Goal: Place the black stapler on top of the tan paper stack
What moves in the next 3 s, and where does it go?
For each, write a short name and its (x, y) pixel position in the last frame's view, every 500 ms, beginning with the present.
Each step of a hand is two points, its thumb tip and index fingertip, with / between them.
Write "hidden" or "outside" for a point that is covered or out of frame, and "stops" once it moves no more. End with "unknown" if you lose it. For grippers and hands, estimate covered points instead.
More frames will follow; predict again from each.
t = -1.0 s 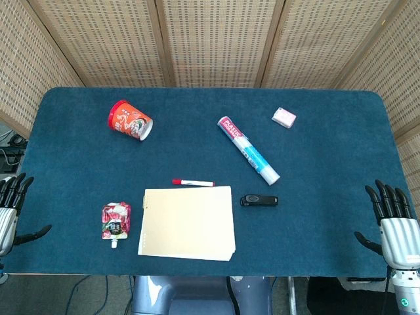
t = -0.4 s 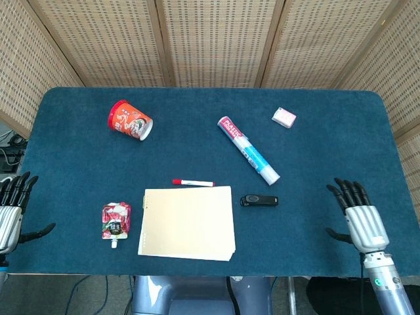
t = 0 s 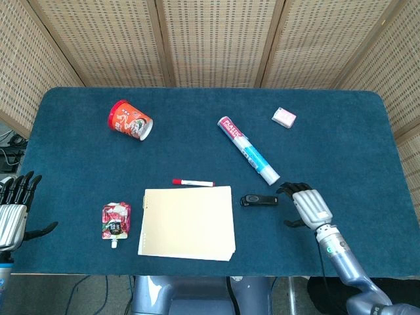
black stapler: (259, 200) (259, 200) (259, 200) (259, 200) (233, 199) (190, 219) (185, 227)
right robot hand: (284, 222)/(276, 192) (266, 217)/(259, 191) (264, 209)/(259, 193) (262, 208)/(259, 194) (239, 206)/(232, 192) (196, 224)/(186, 211) (198, 234)/(171, 208)

